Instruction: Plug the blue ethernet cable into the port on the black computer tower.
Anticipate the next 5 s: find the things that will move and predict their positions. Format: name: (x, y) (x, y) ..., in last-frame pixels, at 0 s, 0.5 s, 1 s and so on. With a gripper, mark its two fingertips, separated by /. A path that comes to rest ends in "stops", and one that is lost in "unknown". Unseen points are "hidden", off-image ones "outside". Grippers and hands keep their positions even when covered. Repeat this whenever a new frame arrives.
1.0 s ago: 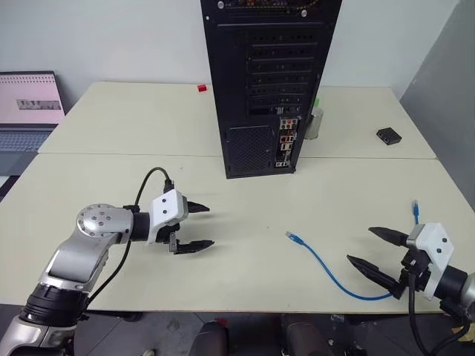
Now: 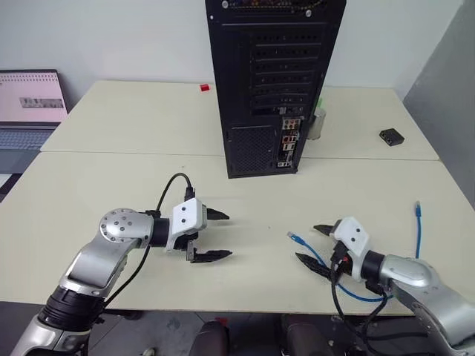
blue ethernet cable: (360, 260) (360, 260) (356, 256) (349, 252) (347, 251) (347, 250) (346, 242) (347, 237) stops
left gripper: (229, 217)/(232, 253) (233, 218)/(235, 254) (258, 220)/(254, 255) (264, 226)/(261, 247) (267, 234)/(264, 240) (266, 234)/(263, 240) (271, 215)/(268, 223) (274, 204)/(270, 213) (274, 199)/(270, 208) (262, 192)/(264, 206) (236, 172)/(251, 201)
right gripper: (313, 227)/(295, 253) (304, 235)/(295, 247) (288, 235)/(286, 240) (277, 234)/(275, 239) (271, 234)/(269, 240) (270, 232)/(267, 244) (288, 210)/(276, 234) (282, 202)/(268, 217) (278, 205)/(267, 214) (278, 203)/(272, 207) (283, 196)/(279, 201)

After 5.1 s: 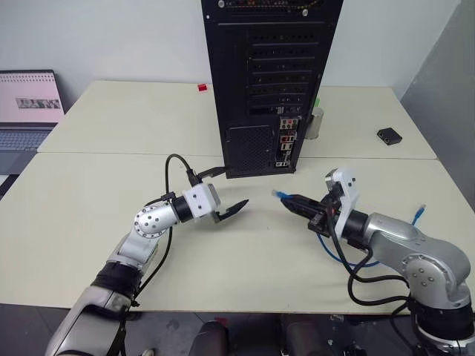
blue ethernet cable: (349, 234) (348, 224) (346, 215) (344, 207) (342, 207) (338, 205) (337, 205) stops
left gripper: (231, 168)/(249, 200) (229, 165)/(253, 191) (225, 161)/(255, 184) (222, 158)/(257, 177) (223, 156)/(259, 175) (222, 156)/(258, 175) (220, 156)/(255, 175) (219, 157)/(253, 176) (217, 157)/(252, 176) stops
right gripper: (284, 195)/(281, 200) (287, 176)/(282, 180) (289, 161)/(285, 163) (292, 145)/(287, 147) (290, 146)/(285, 148) (285, 144)/(280, 145) (284, 143)/(278, 145) (284, 143)/(278, 145) (283, 142)/(278, 144) (282, 140)/(277, 142) (282, 138)/(273, 140)

